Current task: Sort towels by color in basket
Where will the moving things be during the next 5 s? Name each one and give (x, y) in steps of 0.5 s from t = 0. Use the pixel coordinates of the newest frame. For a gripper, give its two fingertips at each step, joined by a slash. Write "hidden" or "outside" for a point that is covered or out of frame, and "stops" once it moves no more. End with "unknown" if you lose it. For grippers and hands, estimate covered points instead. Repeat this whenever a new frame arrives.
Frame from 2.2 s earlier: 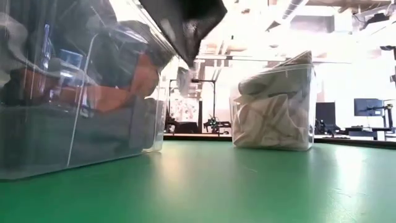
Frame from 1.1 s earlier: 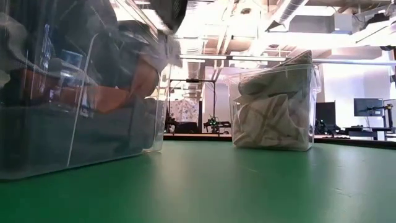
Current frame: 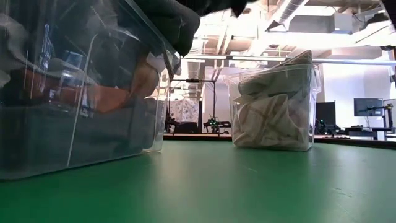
dark gray towel: (150, 26) (141, 31) (141, 31) (143, 30) (141, 29) (127, 29) (123, 26) (124, 27) (124, 28) (124, 29) (126, 31)
clear bin of dark towels: (80, 87) (79, 86) (79, 86) (79, 86) (79, 86) (82, 78) (83, 79) (75, 85) stops
robot's left gripper: outside outside outside outside (121, 29)/(102, 29) (118, 97)/(95, 97) (115, 108)/(94, 107) (92, 55)/(57, 40) outside outside outside
robot's right gripper: (130, 12)/(130, 12) (102, 50)/(102, 51) (104, 41)/(103, 52) (147, 5)/(141, 23) (196, 35)/(189, 48) (240, 43)/(229, 59) (259, 37)/(242, 55) (265, 33)/(246, 51) (262, 35)/(245, 52) (267, 32)/(247, 50) (280, 46)/(261, 56)

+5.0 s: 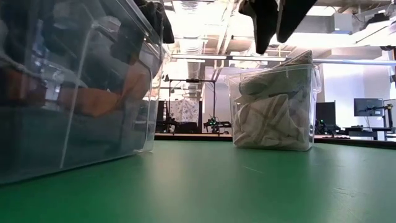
clear bin of light towels: (273, 108) (273, 108) (273, 108) (280, 108) (295, 109) stops
robot's left gripper: outside outside outside outside outside outside outside outside outside outside (66, 2)/outside
robot's right gripper: (279, 45)/(259, 55) (292, 56)/(275, 57) (288, 60)/(275, 52) (296, 82)/(288, 70) (332, 86)/(325, 74) (322, 48)/(316, 45) outside outside/(337, 7) outside (337, 14)/(325, 22) (324, 38)/(314, 44)

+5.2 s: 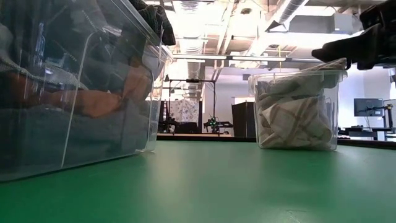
robot's left gripper: (67, 8)/outside (72, 19)/(41, 5) (72, 27)/(41, 15) (72, 29)/(41, 17) stops

